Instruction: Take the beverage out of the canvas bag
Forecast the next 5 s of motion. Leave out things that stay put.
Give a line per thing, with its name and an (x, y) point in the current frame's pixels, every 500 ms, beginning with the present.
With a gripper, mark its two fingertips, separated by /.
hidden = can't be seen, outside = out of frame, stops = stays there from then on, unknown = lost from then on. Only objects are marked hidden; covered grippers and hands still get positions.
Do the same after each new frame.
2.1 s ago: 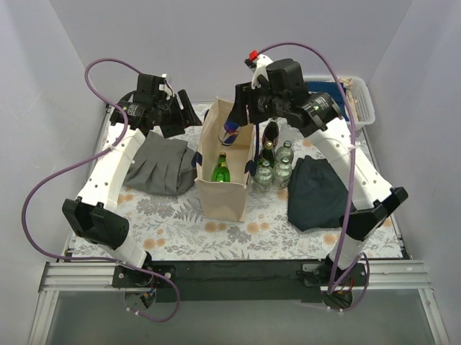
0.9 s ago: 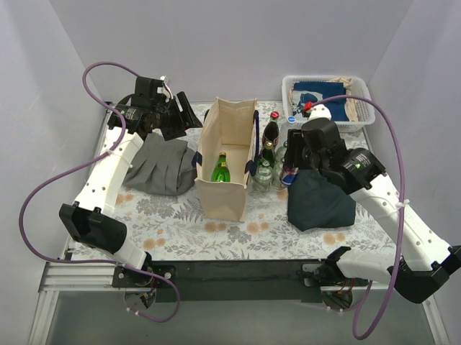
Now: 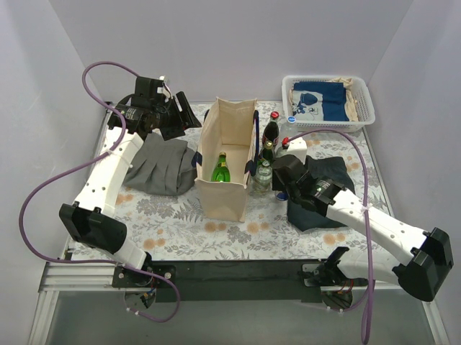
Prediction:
robot's right gripper: (277, 177)/(293, 176) (273, 178)/(288, 178) (273, 181)/(288, 181) (273, 182)/(288, 182) (273, 183)/(288, 183) (270, 181)/(290, 181) (255, 116)/(278, 114) (209, 125)/(228, 119) (208, 141)/(225, 135) (211, 142)/(228, 137) (213, 142)/(230, 137)

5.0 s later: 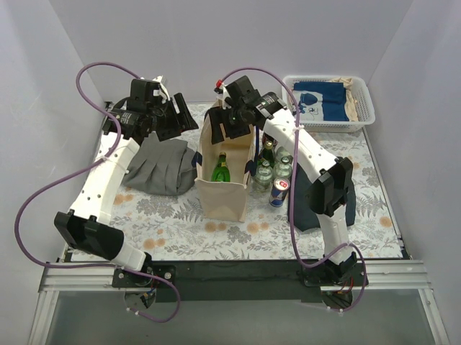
green glass bottle: (221, 171) (221, 171) (221, 171) (222, 169) (223, 167) (224, 167) (225, 167) (226, 167) (228, 168) stops
robot's left gripper: (180, 133)/(197, 126) (185, 128)/(202, 121) (184, 132)/(200, 124) (180, 128)/(196, 120) (180, 128)/(195, 120) (179, 128)/(194, 119) (176, 129)/(191, 120) (174, 128)/(189, 119) (175, 128)/(190, 119) (175, 128)/(190, 119) (170, 125)/(184, 115)
robot's right gripper: (213, 142)/(230, 137) (218, 147)/(234, 142) (217, 156)/(234, 150) (215, 162)/(230, 157) (217, 160)/(232, 156) (216, 163)/(229, 160) (217, 164)/(225, 162) (217, 163)/(224, 161) (215, 141)/(215, 141) (212, 144)/(220, 141) (216, 160)/(230, 155)

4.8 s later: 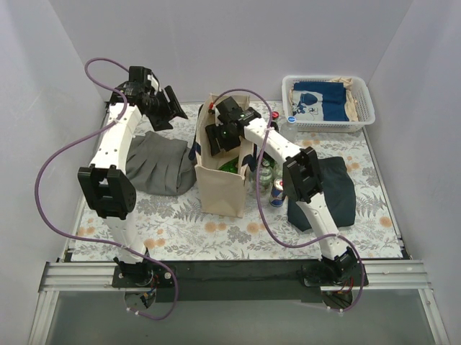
robot's right gripper: (213, 154)/(226, 150) (218, 165)/(233, 160) (225, 165)/(225, 165) (223, 155)/(223, 155) (220, 139)/(220, 139) (222, 154)/(222, 154) (215, 161)/(233, 156) (225, 153)/(243, 148) (227, 161)/(246, 157) (227, 165)/(248, 162) (227, 172)/(245, 170)

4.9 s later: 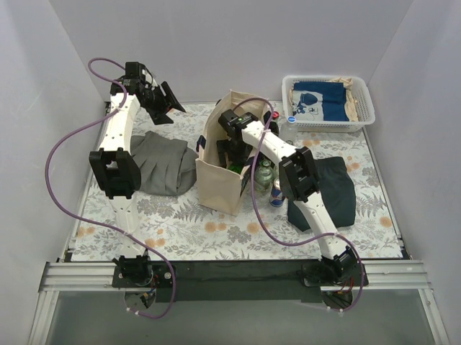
green glass bottle: (236, 168) (234, 164) (233, 159) (231, 154) (229, 152) (229, 152) (230, 150) (231, 148) (233, 146) (233, 146) (237, 148)
beige canvas bag: (229, 152) (229, 151) (228, 149) (228, 149) (228, 148) (230, 146) (231, 144) (231, 142) (233, 140) stops
robot's right gripper: (227, 172)/(246, 170) (227, 169)/(240, 168) (223, 155)/(235, 153) (224, 143)/(234, 140) (227, 126)/(229, 125) (225, 142)/(237, 140) (233, 136)/(246, 135) (231, 137)/(248, 137) (230, 138)/(247, 138) (230, 139)/(247, 139) (234, 140)/(236, 140)

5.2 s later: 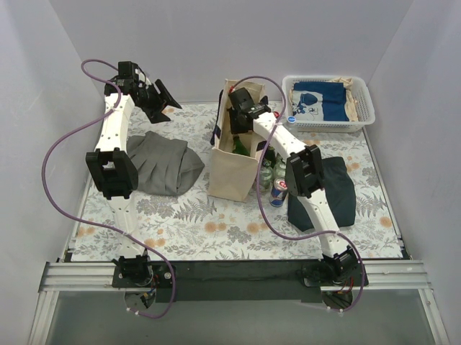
green glass bottle: (241, 149) (241, 152) (241, 152) (245, 146) (238, 147) hidden hidden (235, 160) stops
beige canvas bag: (236, 142) (234, 142) (233, 142) (239, 135) (230, 137) (230, 137) (226, 144) (226, 146) (223, 150) stops
robot's left gripper: (170, 119)/(181, 108) (170, 119)/(181, 107) (170, 124)/(181, 113) (171, 131)/(182, 119) (172, 124)/(182, 112) (173, 121)/(182, 110) (173, 123)/(182, 111) stops
robot's right gripper: (235, 133)/(235, 133) (231, 144)/(241, 142) (229, 140)/(245, 138) (230, 131)/(245, 131) (218, 140)/(234, 137) (219, 148)/(236, 144) (216, 158)/(233, 154) (226, 158)/(228, 158) (224, 161)/(224, 161) (222, 154)/(222, 154) (221, 142)/(221, 142)

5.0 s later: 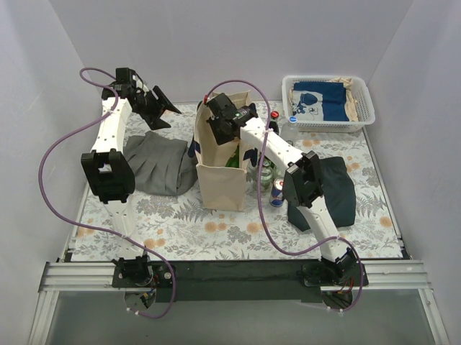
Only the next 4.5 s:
beige canvas bag: (223, 151) (225, 151) (228, 150) (230, 149) (230, 148) (232, 149) (234, 150) (233, 150) (230, 150) (228, 150)
robot's right gripper: (221, 142)/(221, 142) (222, 146)/(236, 141) (228, 159)/(243, 155) (228, 158)/(243, 155) (229, 159)/(241, 156) (229, 161)/(240, 158) (229, 162)/(240, 158) (227, 162)/(237, 159) (223, 157)/(232, 154) (222, 151)/(230, 148)

